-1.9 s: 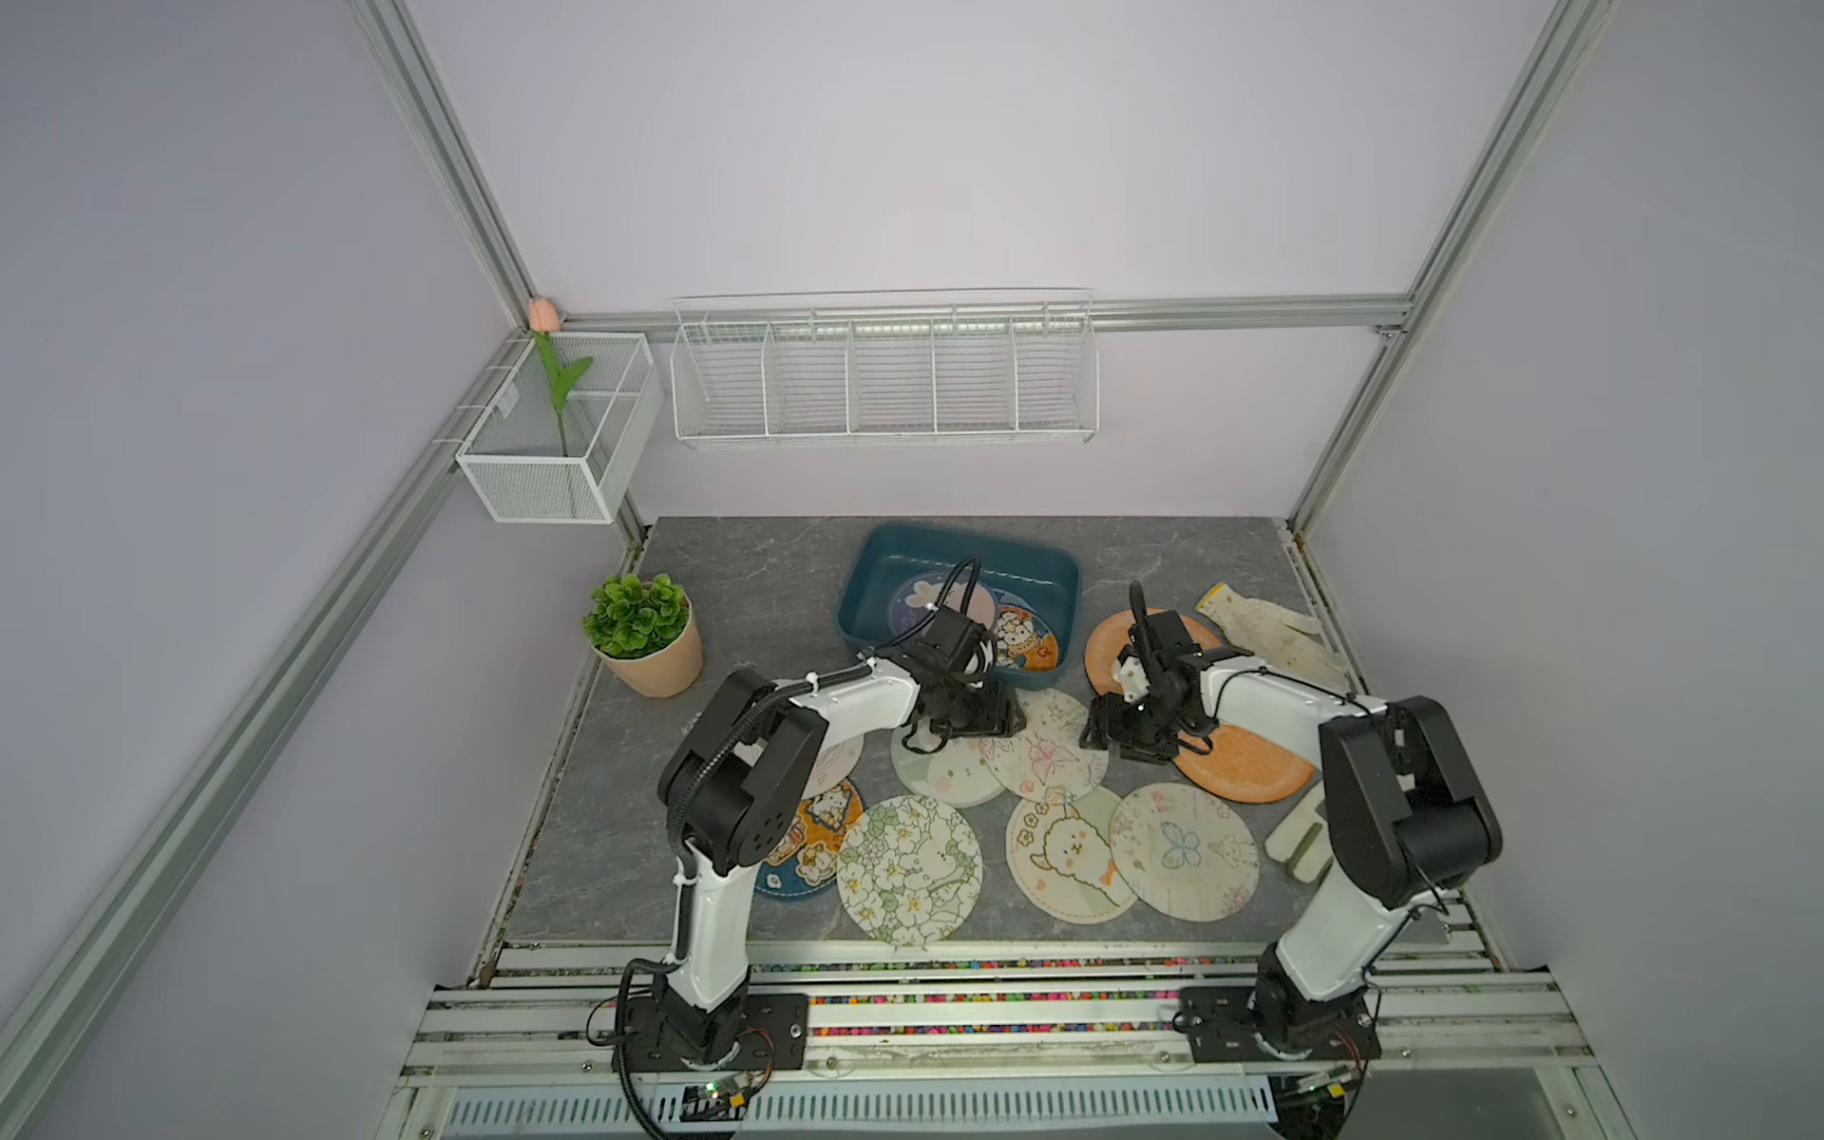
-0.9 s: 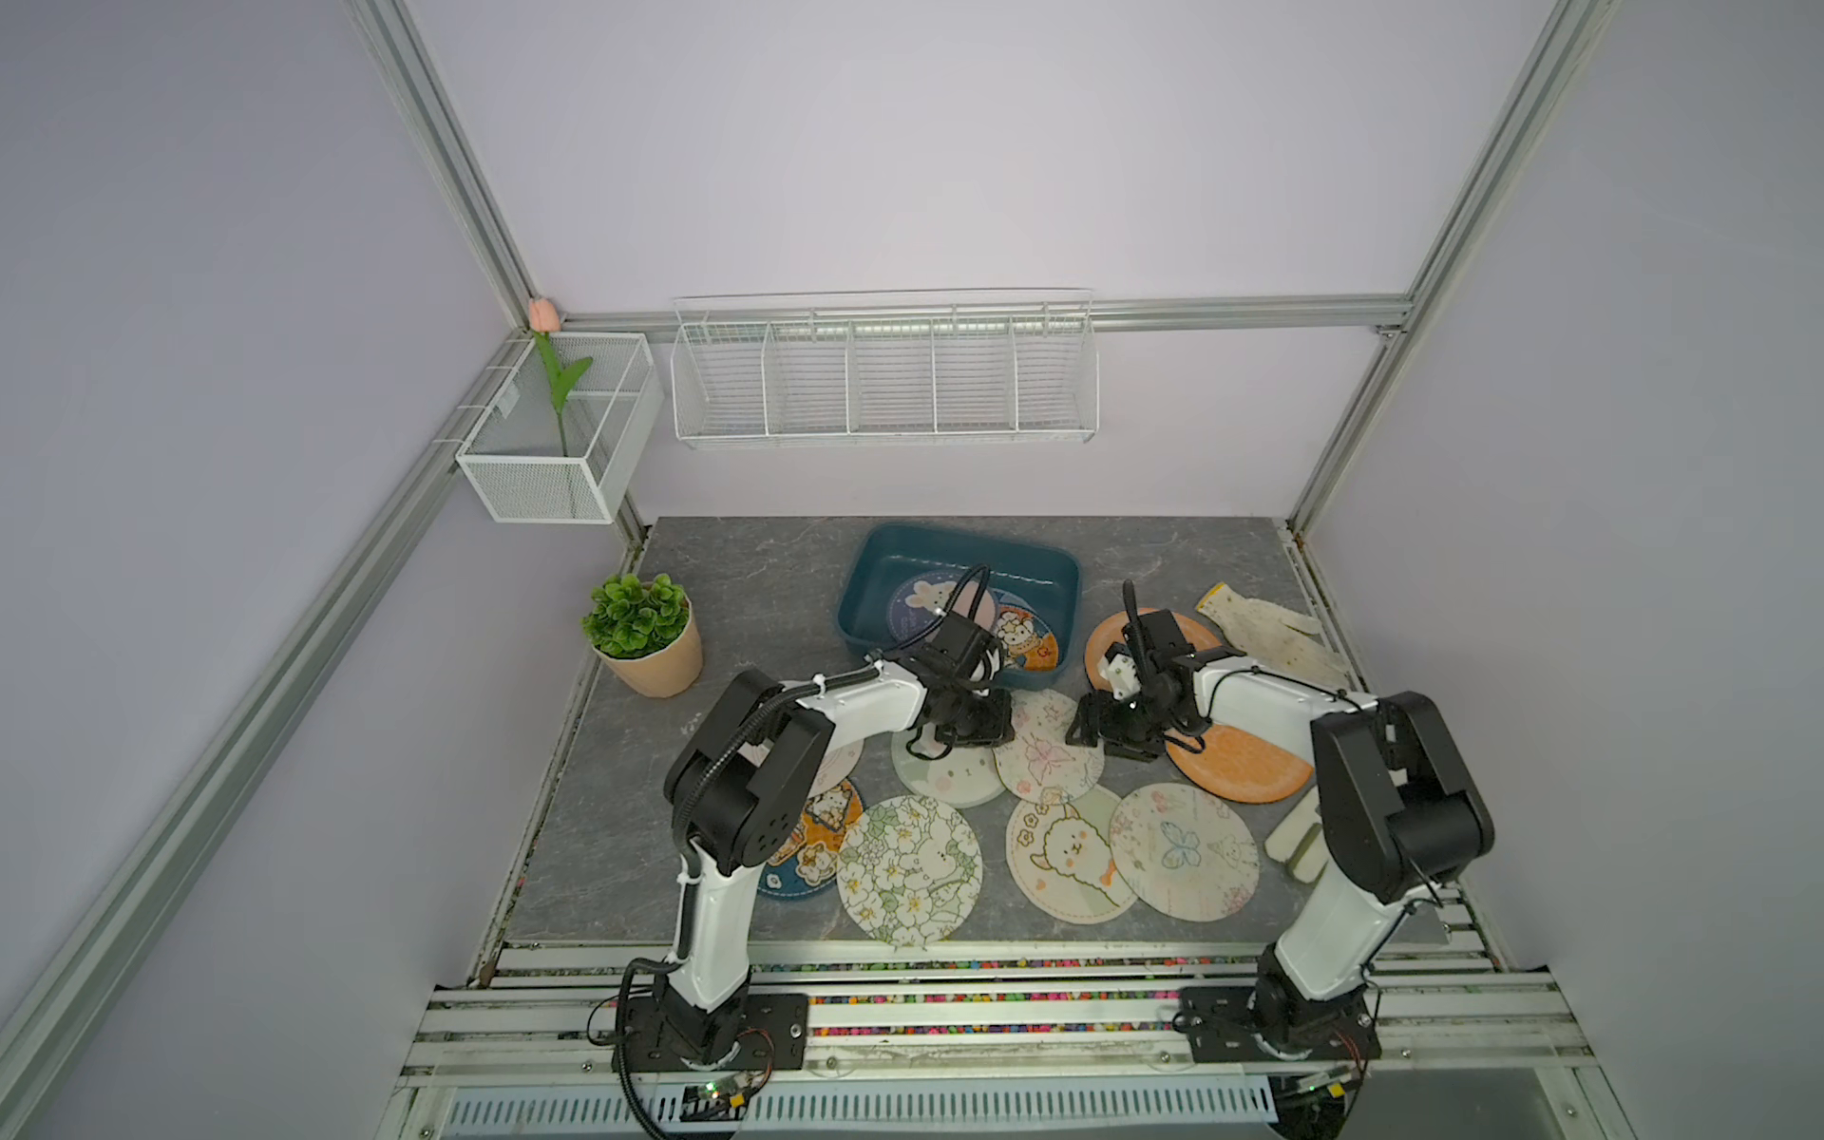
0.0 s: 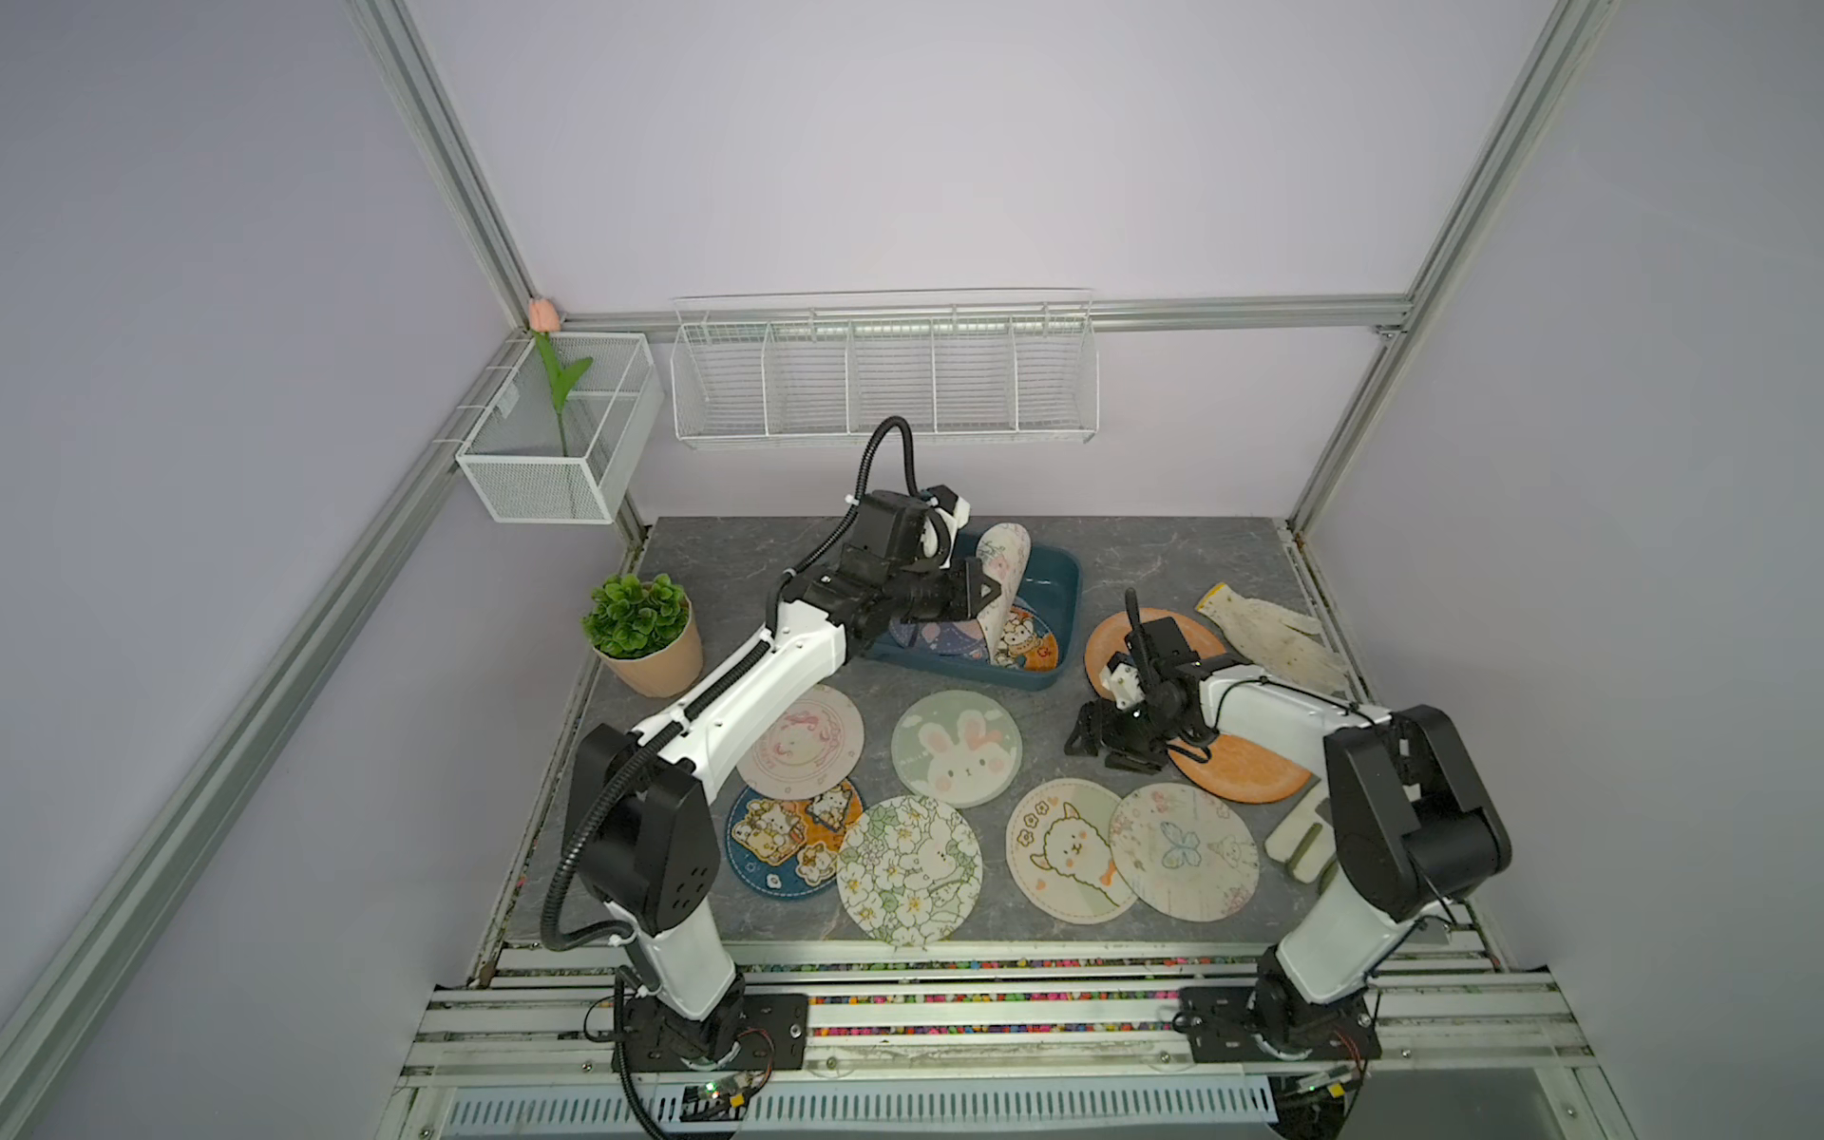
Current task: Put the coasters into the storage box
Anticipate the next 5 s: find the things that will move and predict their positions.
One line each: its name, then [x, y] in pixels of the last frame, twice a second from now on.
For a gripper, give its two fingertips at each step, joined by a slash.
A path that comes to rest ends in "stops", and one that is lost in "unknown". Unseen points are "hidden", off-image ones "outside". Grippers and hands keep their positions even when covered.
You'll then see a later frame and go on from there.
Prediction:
pastel floral coaster: [1000, 584] [994, 577] [967, 591] [951, 610] stops
robot's left gripper: [997, 592]/[999, 591] [1009, 574]/[1011, 574] [964, 585]/[966, 585] [904, 610]/[939, 607] [896, 609]/[940, 605] [888, 679]/[931, 669] [882, 740]/[922, 728] [886, 750]/[921, 740] stops
robot's right gripper: [1066, 752]/[1105, 764] [1063, 749]/[1103, 762] [1061, 752]/[1102, 765] [1056, 742]/[1097, 756] [1046, 742]/[1087, 754] [1019, 747]/[1063, 755] [997, 750]/[1043, 755] [999, 754]/[1043, 756] [990, 751]/[1030, 753] stops

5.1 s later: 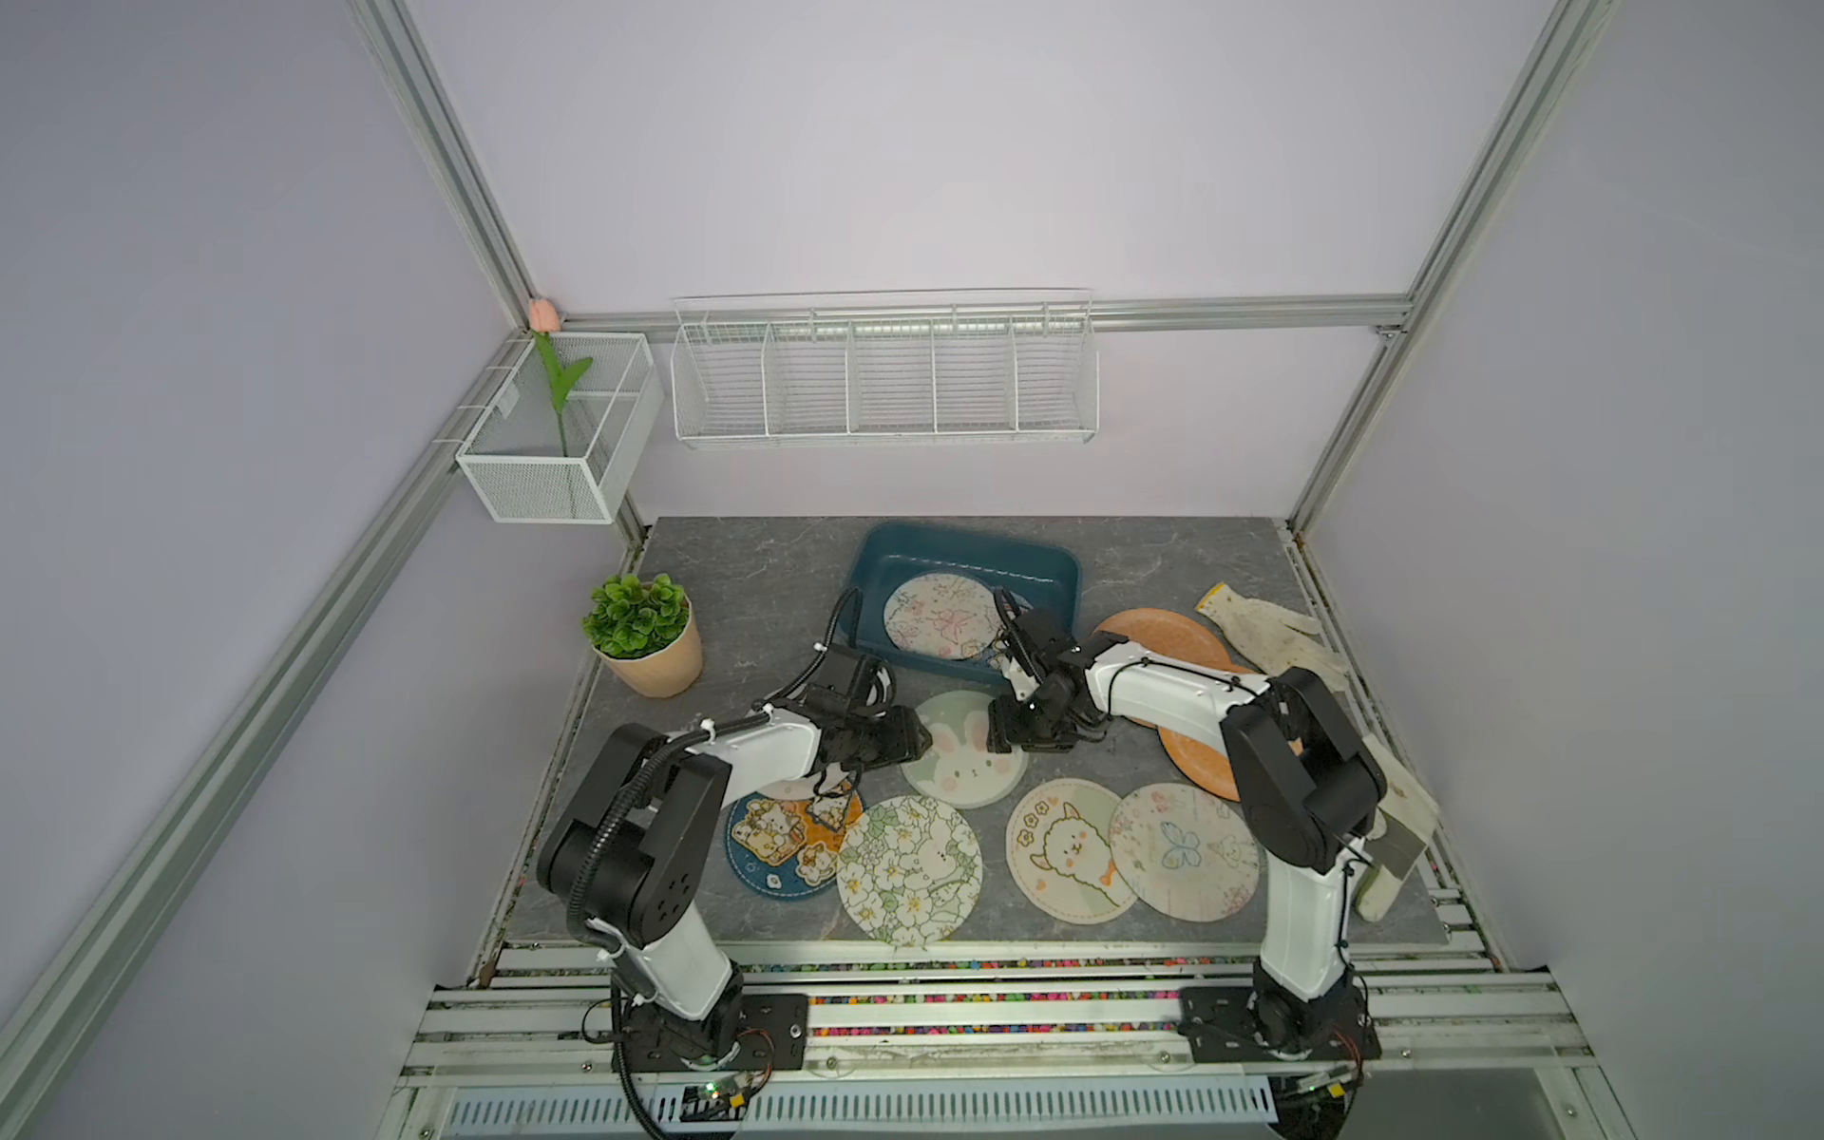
pale green bunny coaster: [963, 747] [963, 747] [963, 747] [962, 747] [959, 748] [963, 727] [968, 662] [940, 604] stops
robot's left gripper: [900, 750]/[931, 742] [900, 750]/[931, 742] [900, 750]/[931, 743] [900, 751]/[931, 744] [901, 752]/[929, 745] [889, 741]/[929, 728] [870, 724]/[914, 704] [820, 731]/[864, 702] [779, 726]/[823, 695] [776, 724]/[819, 693] [756, 717]/[796, 688]
robot's right gripper: [989, 750]/[1028, 750] [984, 748]/[1026, 748] [991, 762]/[1039, 762] [980, 757]/[1024, 759] [991, 761]/[1005, 762] [1000, 753]/[1003, 753] [979, 679]/[982, 679] [932, 601]/[935, 601] [944, 606]/[948, 607] [965, 630]/[1004, 638] [949, 629]/[998, 635]

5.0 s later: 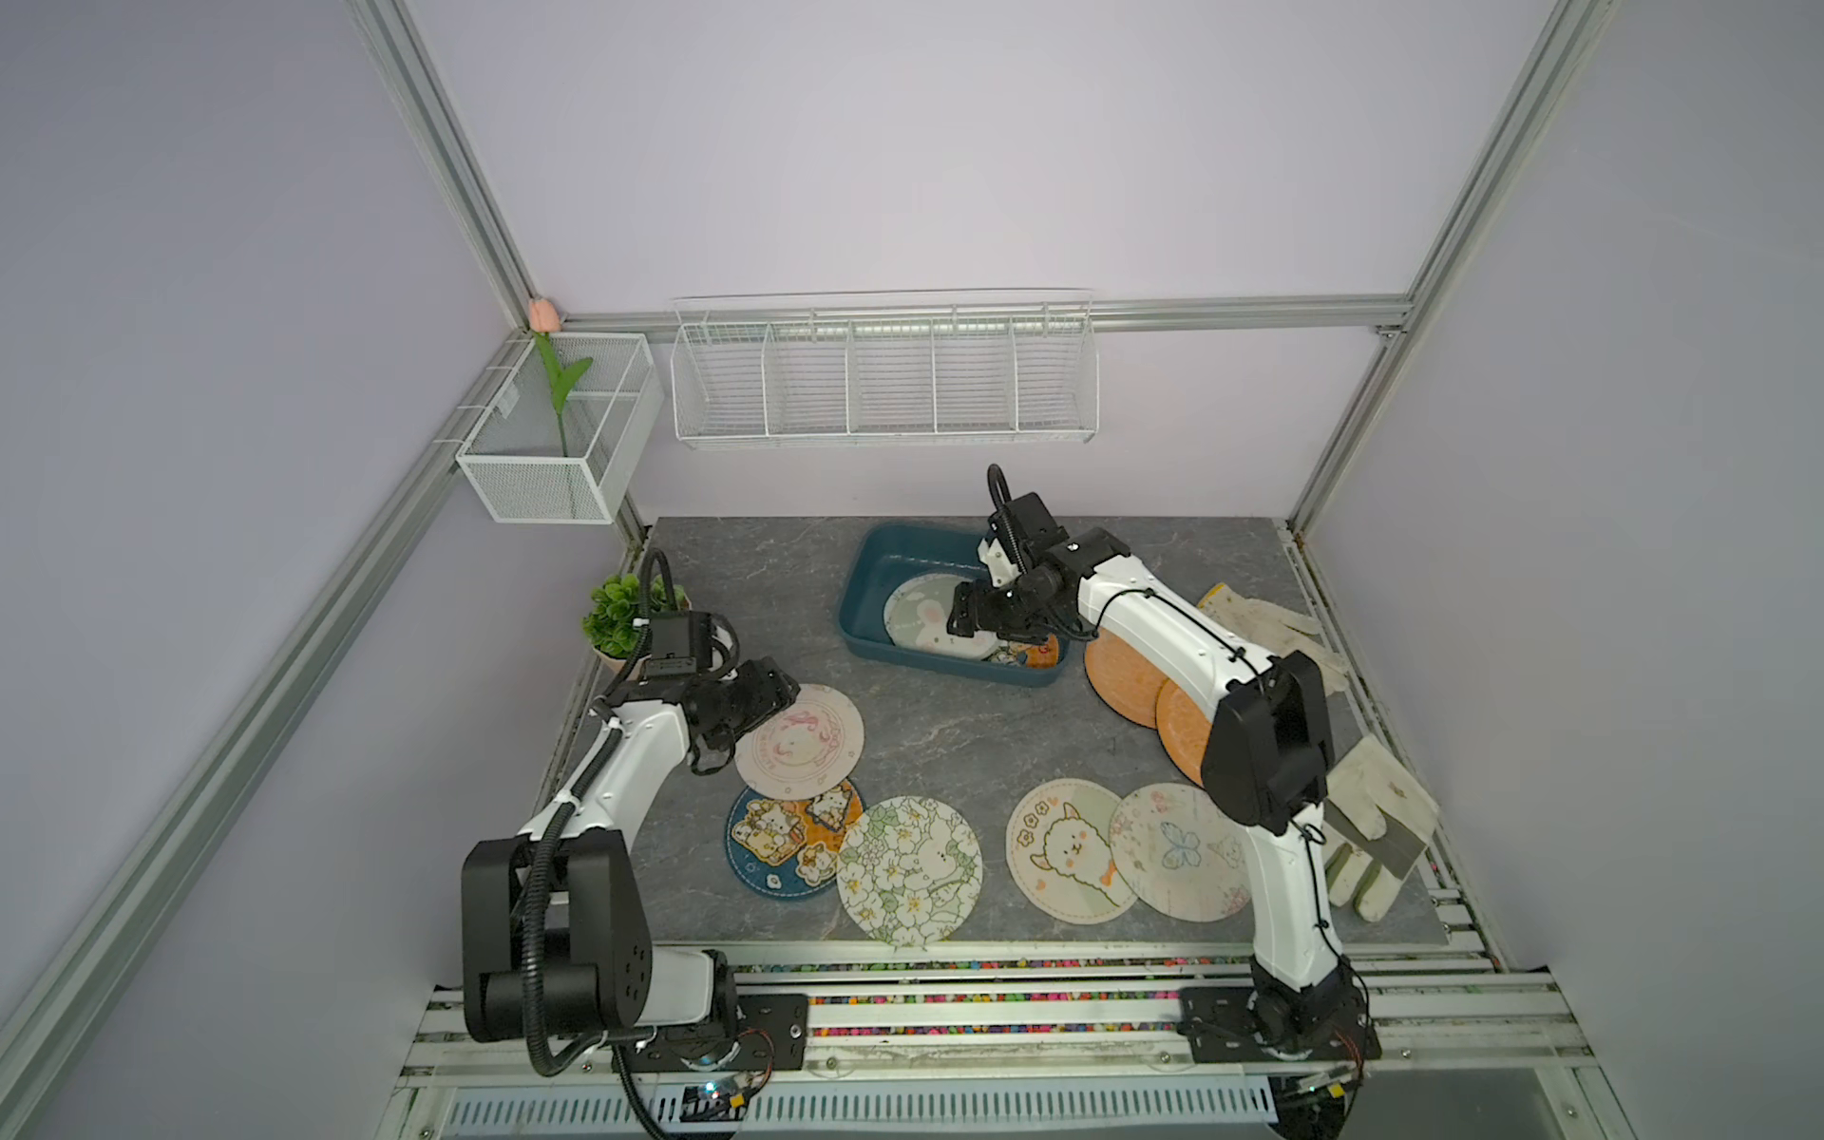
pink cartoon coaster: [801, 741] [801, 741] [801, 741] [803, 741] [842, 743] [860, 744] [864, 744] [867, 744] [866, 729] [849, 655] [921, 591]
robot's left gripper: [756, 717]/[796, 688] [719, 732]/[756, 709] [723, 742]/[760, 719] [737, 744]/[773, 719] [783, 742]/[820, 722] [803, 742]/[837, 725] [806, 742]/[839, 726] [819, 742]/[834, 734] [828, 726]/[830, 725] [844, 635]/[846, 634] [911, 567]/[913, 566]
robot's right gripper: [949, 629]/[998, 635] [873, 684]/[924, 682] [850, 736]/[902, 730] [846, 730]/[898, 724] [860, 735]/[913, 729] [891, 742]/[938, 739] [886, 743]/[926, 743] [883, 742]/[924, 743] [899, 747]/[948, 750] [940, 739]/[991, 746] [962, 730]/[1013, 740]

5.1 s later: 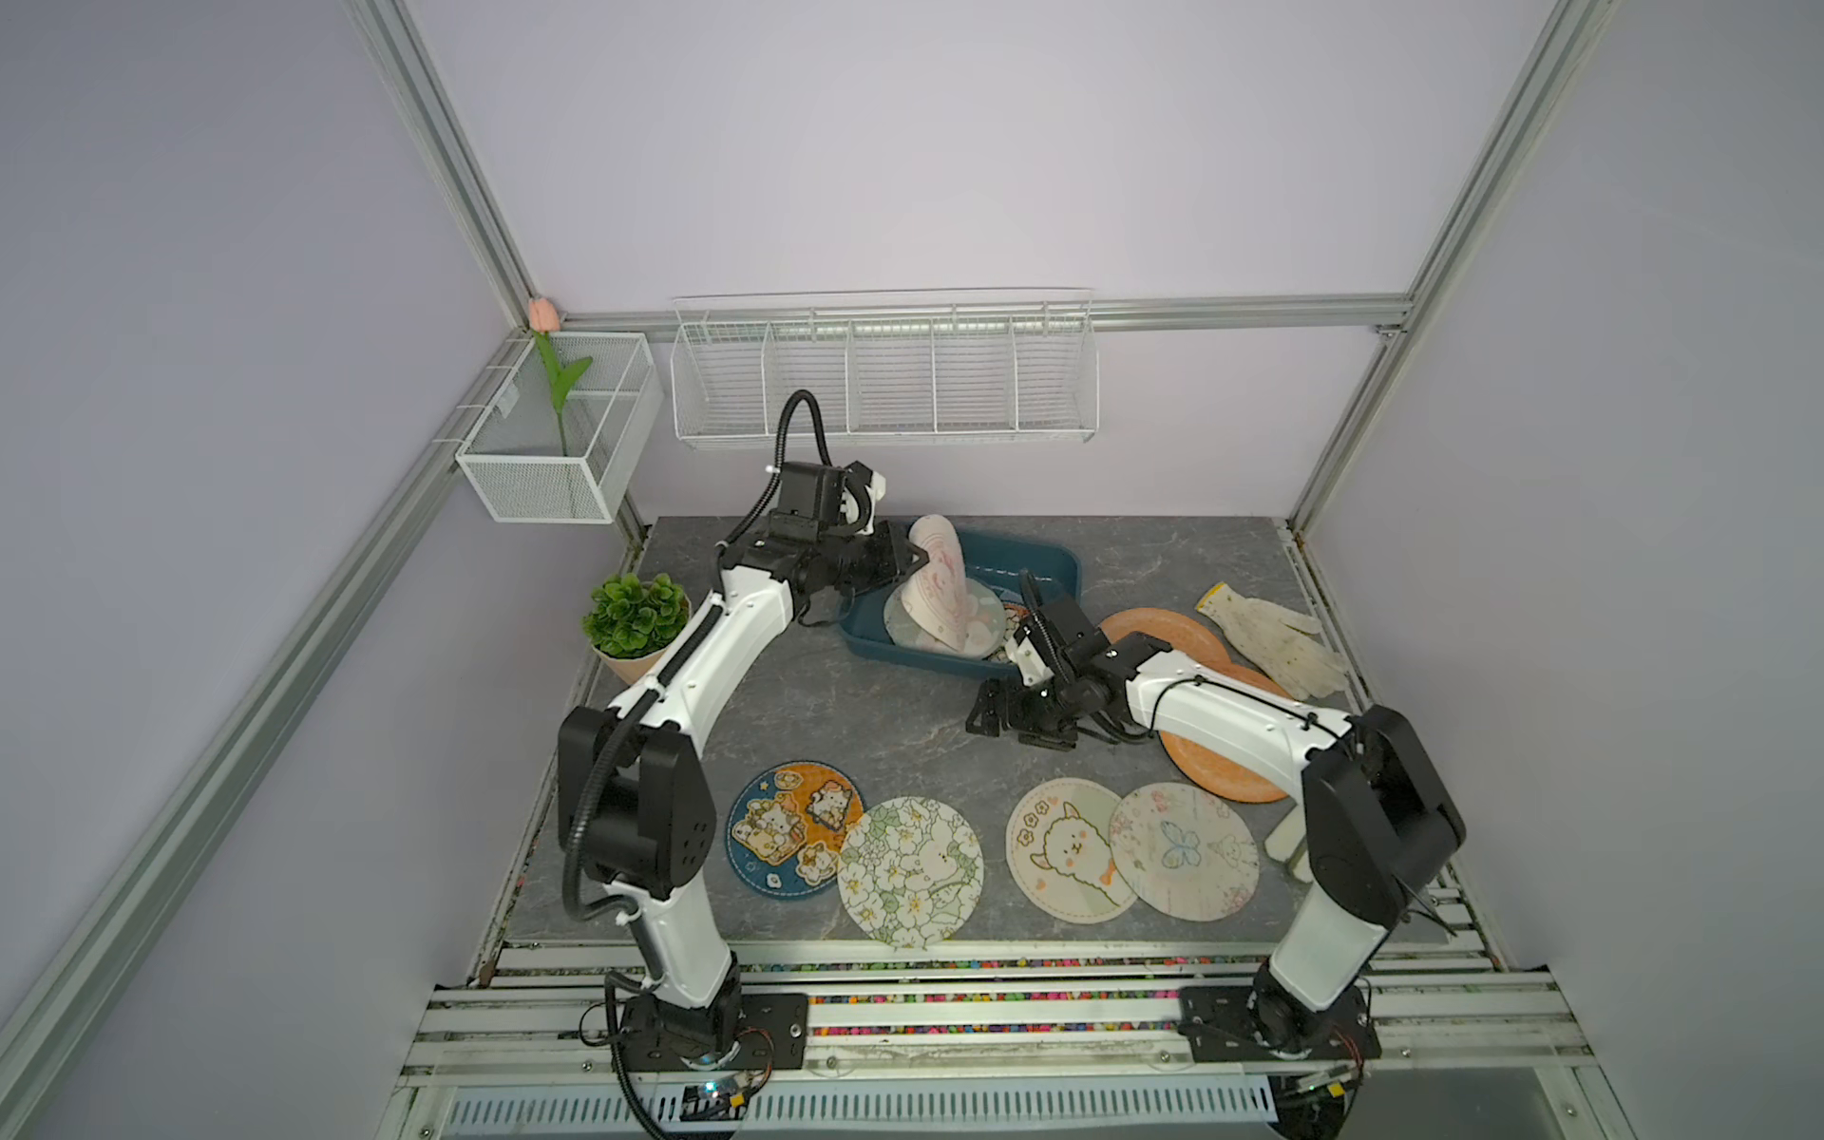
pink cartoon coaster: [935, 579] [975, 566] [971, 594] [961, 613] stops
robot's left gripper: [925, 560]/[927, 559] [975, 544]/[976, 543] [951, 575]/[953, 575] [903, 592]/[939, 584] [902, 589]/[944, 581] [901, 603]/[944, 593] [896, 628]/[940, 616] stops
robot's right gripper: [968, 728]/[1019, 739] [996, 722]/[1048, 736] [1004, 718]/[1055, 734] [1005, 719]/[1058, 734] [1022, 716]/[1078, 733] [1106, 697]/[1169, 722] [1237, 686]/[1299, 727] [1261, 692]/[1315, 737] [1257, 695]/[1312, 735] [1264, 697]/[1320, 733] [1257, 693]/[1306, 727]

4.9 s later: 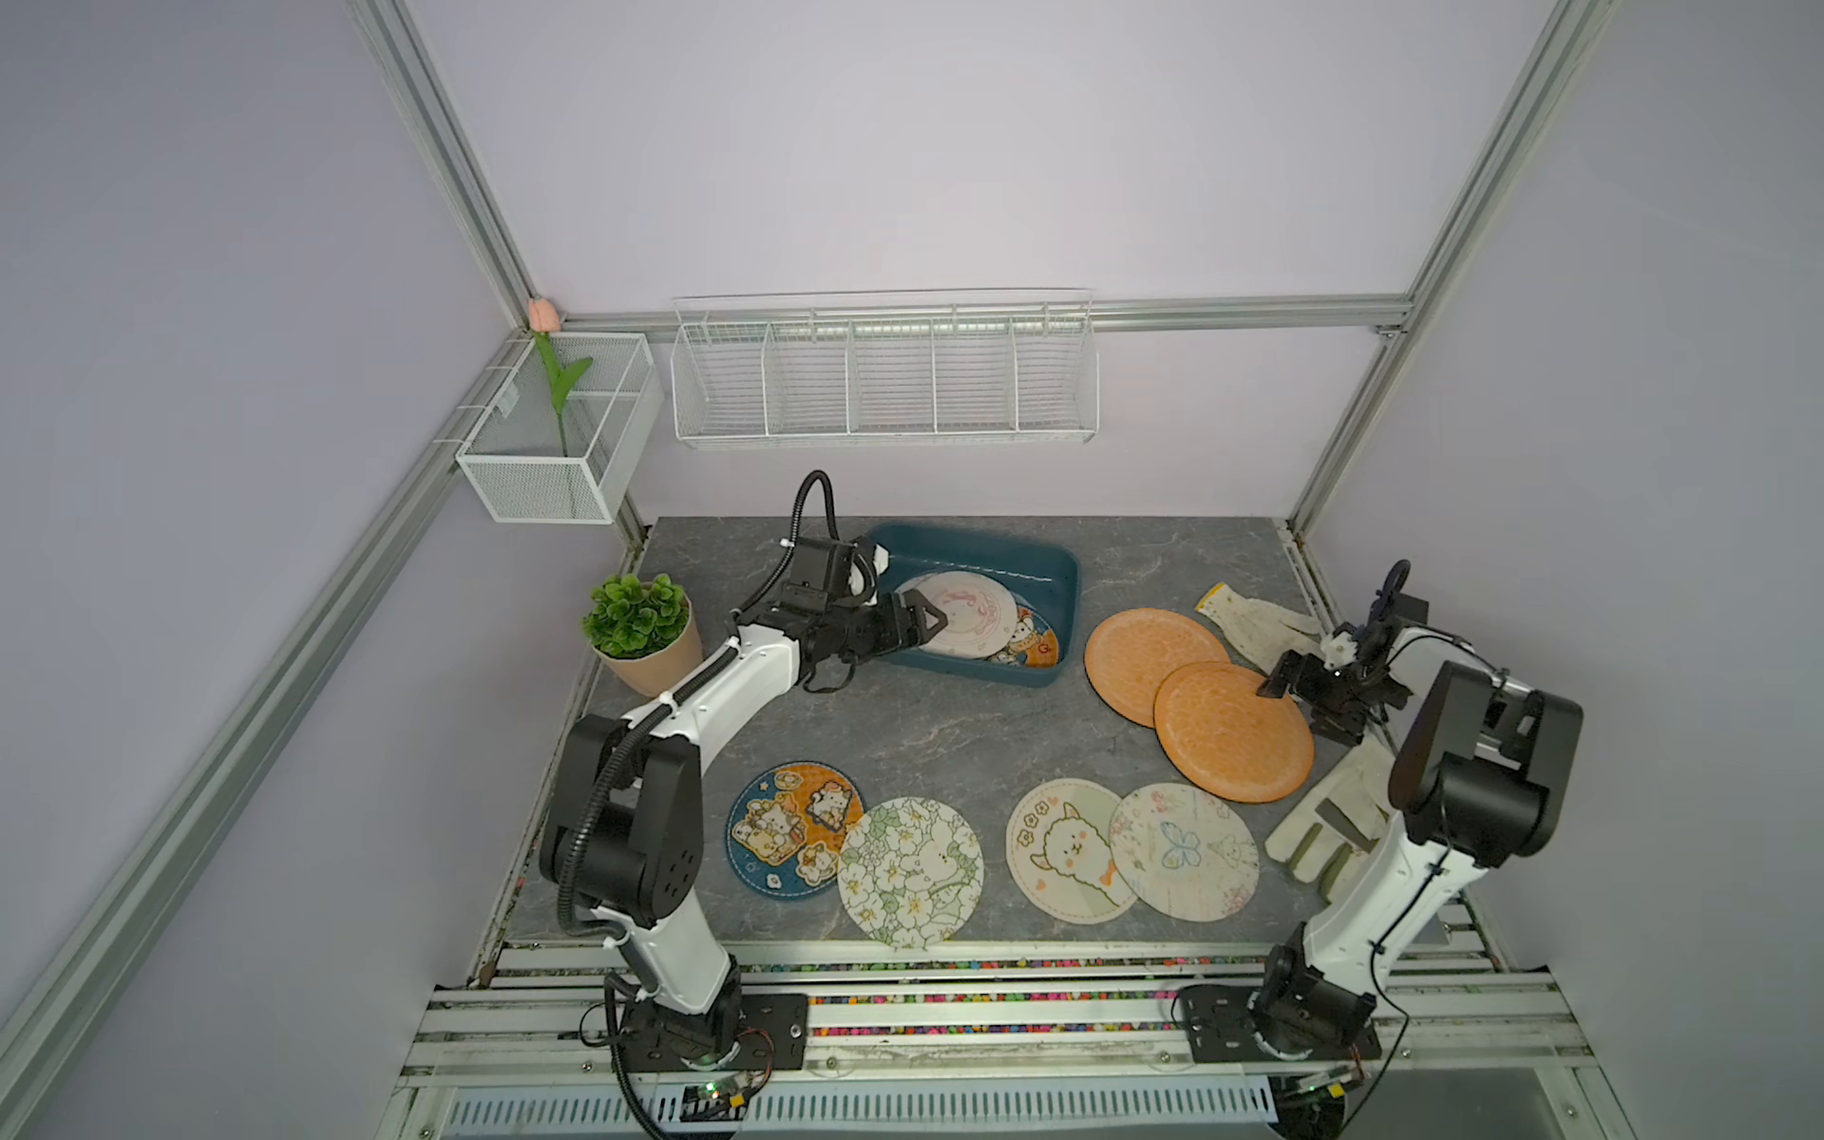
plain orange coaster: [1234, 732] [1208, 730] [1194, 730] [1178, 725] [1160, 718] [1145, 712] stops
robot's left gripper: [901, 636]/[945, 621] [920, 642]/[965, 629] [956, 656]/[1002, 648] [965, 662]/[1011, 654] [970, 668]/[1016, 661] [1014, 699]/[1061, 697] [1041, 726]/[1082, 727] [1065, 722]/[1100, 722] stops
robot's right gripper: [1258, 694]/[1308, 728] [1236, 688]/[1281, 720] [1228, 690]/[1278, 720] [1220, 740]/[1270, 779] [1198, 719]/[1243, 759] [1173, 703]/[1215, 741] [1183, 688]/[1233, 717] [1174, 690]/[1223, 714] [1165, 675]/[1213, 697] [1153, 676]/[1204, 695] [1146, 683]/[1195, 700]

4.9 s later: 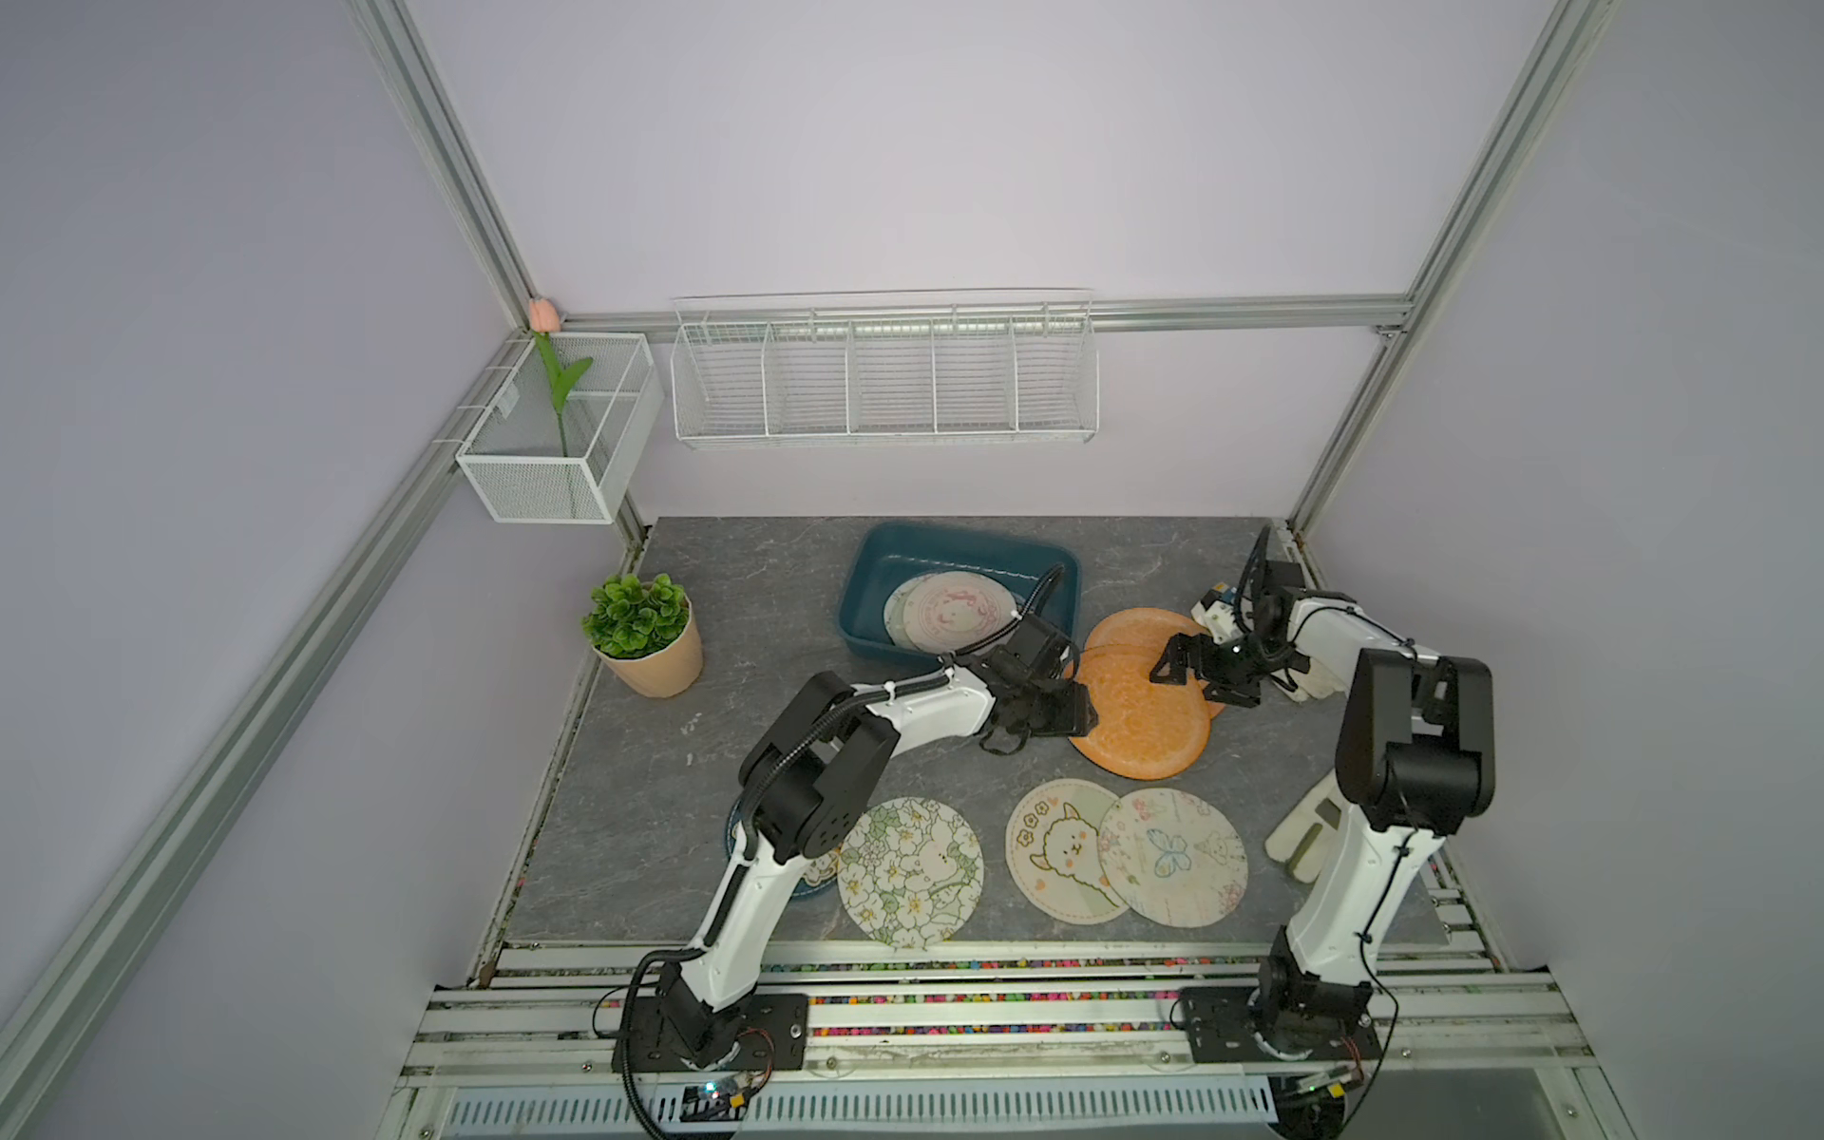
plain orange coaster: [1140, 710] [1133, 705] [1131, 713] [1137, 700] [1102, 631] [998, 602] [980, 604] [963, 610] stops
robot's left gripper: [1065, 724]/[1100, 723] [1066, 724]/[1101, 723] [1066, 727]/[1102, 725] [1028, 723]/[1070, 719] [981, 725]/[1024, 718] [948, 732]/[992, 724] stops
robot's right gripper: [1150, 681]/[1199, 698] [1140, 688]/[1185, 704] [1148, 706]/[1159, 711] [1159, 694]/[1166, 697] [1126, 619]/[1132, 622] [1007, 590]/[1012, 593] [997, 597]/[1012, 602] [997, 611]/[1044, 622] [1031, 589]/[1087, 599] [1140, 601]/[1194, 613] [1141, 601]/[1192, 613]

